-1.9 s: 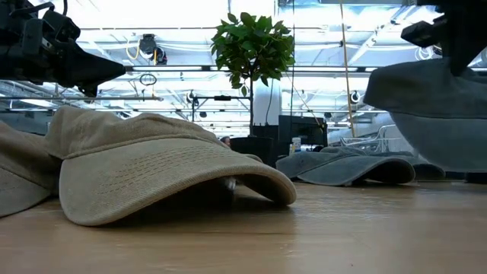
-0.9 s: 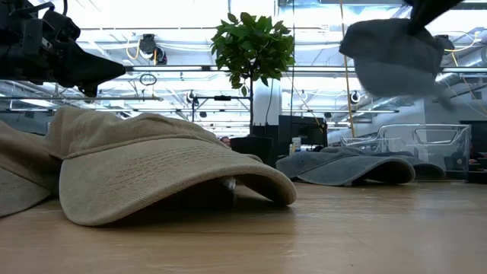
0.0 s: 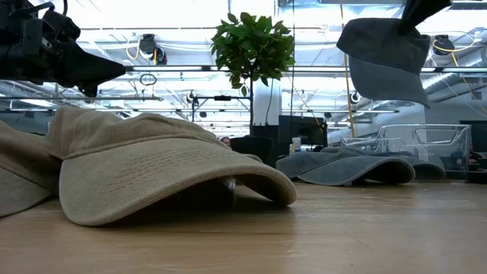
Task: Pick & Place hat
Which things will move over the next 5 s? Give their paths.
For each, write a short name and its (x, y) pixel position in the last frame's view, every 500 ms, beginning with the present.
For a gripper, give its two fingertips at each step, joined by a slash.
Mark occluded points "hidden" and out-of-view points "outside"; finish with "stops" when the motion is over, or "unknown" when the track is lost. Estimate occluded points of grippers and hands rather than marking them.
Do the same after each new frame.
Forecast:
gray baseball cap: (385, 59) (388, 56) (389, 72) (390, 87) (389, 103) (391, 113) (396, 120) (400, 134) (398, 136) (396, 132) (395, 138)
robot's right gripper: (396, 42)/(396, 42) (400, 40)/(400, 40) (408, 42)/(408, 42) (399, 69)/(399, 69) (395, 87)/(395, 87) (395, 93)/(395, 93) (399, 100)/(399, 100) (407, 115)/(407, 115) (404, 113)/(404, 113) (398, 111)/(397, 111) (396, 108)/(395, 104)

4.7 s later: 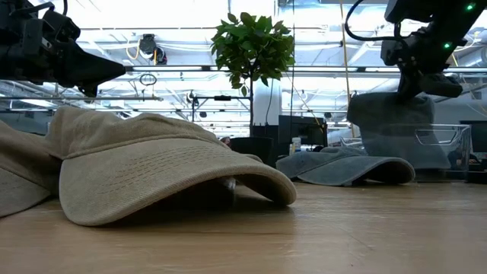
gray baseball cap: (396, 130) (395, 141) (395, 141) (395, 142) (394, 147) (393, 148) stops
robot's right gripper: (396, 107)/(396, 106) (394, 108)/(392, 102) (380, 113)/(380, 109) (397, 121)/(397, 121) (387, 140)/(387, 140) (376, 140)/(376, 140) (392, 129)/(392, 129) (373, 126)/(373, 126) (420, 137)/(420, 137) (416, 156)/(416, 156) (413, 152)/(413, 152)

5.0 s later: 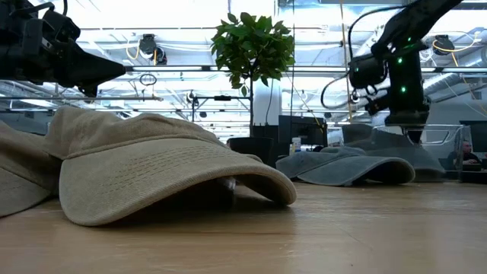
clear plastic bin: (401, 152) (401, 152) (401, 152) (411, 151) stops
robot's right gripper: (413, 152)/(413, 152) (393, 135)/(393, 135) (375, 160)/(375, 160) (377, 156)/(377, 156) (361, 120)/(361, 120) (327, 70)/(327, 70) outside (400, 56)/(364, 48) (384, 174)/(363, 145) (381, 185)/(364, 157) (376, 194)/(363, 166)

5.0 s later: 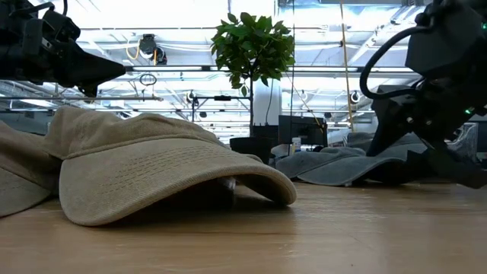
robot's right gripper: (376, 194)/(363, 166) (373, 190)/(364, 170) (369, 189)/(361, 171) (365, 189)/(358, 170) (368, 193)/(357, 169) (363, 190)/(351, 166) (359, 190)/(346, 167) (361, 188)/(346, 164) (355, 183)/(341, 160) (358, 187)/(344, 163) (360, 189)/(346, 165)

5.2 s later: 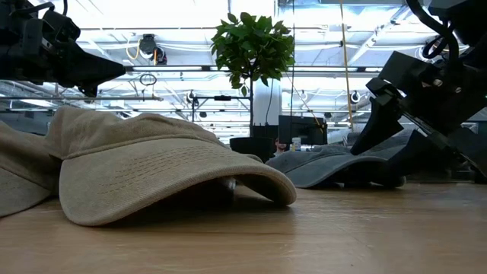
gray baseball cap: (336, 167) (336, 167) (336, 167) (335, 167) (330, 166) (326, 164) (326, 164) (326, 164) (326, 164) (324, 162) (326, 155)
robot's right gripper: (360, 189)/(346, 165) (360, 189)/(346, 165) (360, 189)/(346, 165) (357, 184)/(347, 168) (354, 179)/(349, 169) (349, 169)/(347, 166) (349, 169)/(348, 167) (349, 170)/(348, 168) (349, 170)/(348, 168) (343, 160)/(342, 159) (346, 140)/(345, 139)

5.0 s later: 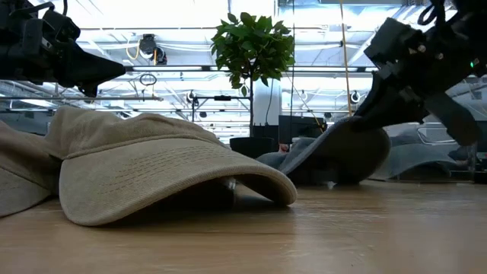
gray baseball cap: (326, 155) (325, 140) (322, 124) (319, 104) (322, 77) (329, 55) (344, 56) (366, 70) (384, 81) (392, 90) (411, 116)
robot's right gripper: (346, 140)/(345, 139) (347, 111)/(347, 111) (340, 79)/(340, 79) (340, 58)/(340, 58) (341, 34)/(341, 34) (354, 12)/(354, 12) (344, 23)/(344, 23) (374, 37)/(374, 37) (391, 42)/(391, 42) (390, 44)/(390, 44) (421, 104)/(421, 104)

